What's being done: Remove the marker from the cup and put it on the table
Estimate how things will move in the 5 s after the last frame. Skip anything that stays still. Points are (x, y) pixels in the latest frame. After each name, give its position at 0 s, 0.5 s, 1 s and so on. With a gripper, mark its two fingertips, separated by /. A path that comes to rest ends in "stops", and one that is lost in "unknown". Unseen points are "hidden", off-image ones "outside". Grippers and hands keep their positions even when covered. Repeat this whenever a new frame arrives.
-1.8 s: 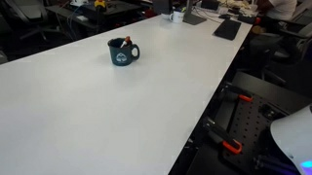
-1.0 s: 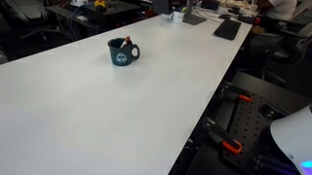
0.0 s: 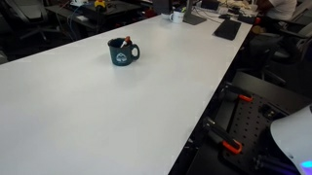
gripper: outside/(162, 9) outside/(163, 1) outside/(160, 1) outside/(157, 7) outside/(142, 6) outside/(135, 4) (157, 1)/(135, 6) (153, 4)/(132, 9) (150, 13)/(130, 19) (150, 17)/(130, 23) (146, 27)/(127, 34)

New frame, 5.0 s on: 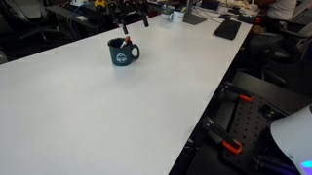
gripper: (146, 27)/(127, 34) (144, 27)/(125, 34) (144, 32)/(126, 38) (142, 32)/(124, 38) (142, 35)/(125, 41) (141, 39)/(128, 44) (139, 40)/(130, 44) (142, 36)/(125, 42) (142, 33)/(125, 39) (139, 39)/(131, 42) (141, 37)/(128, 41)

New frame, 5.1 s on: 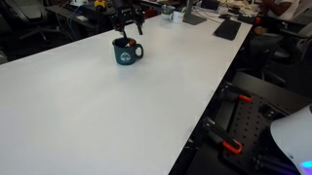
gripper: (140, 35)/(127, 39) (131, 16)/(112, 21) (128, 19)/(109, 24) (132, 24)/(113, 30) (133, 28)/(118, 33) (134, 30)/(118, 35) (137, 33)/(120, 38) (137, 35)/(123, 40) (138, 37)/(124, 42) (139, 40)/(126, 44) (137, 42)/(130, 44)

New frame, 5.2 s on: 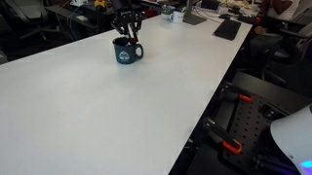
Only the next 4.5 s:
white and brown marker: (126, 47) (129, 47) (128, 43) (124, 30) (116, 19) (107, 21) (108, 34) (117, 48) (121, 55) (123, 59)
gripper: (136, 42)/(132, 44) (135, 42)/(132, 43) (134, 40)/(131, 41) (129, 24)/(125, 25) (121, 10)/(117, 11) (112, 13)/(108, 13) (114, 26)/(110, 27) (123, 43)/(120, 44) (127, 49)/(124, 50) (131, 51)/(123, 53)

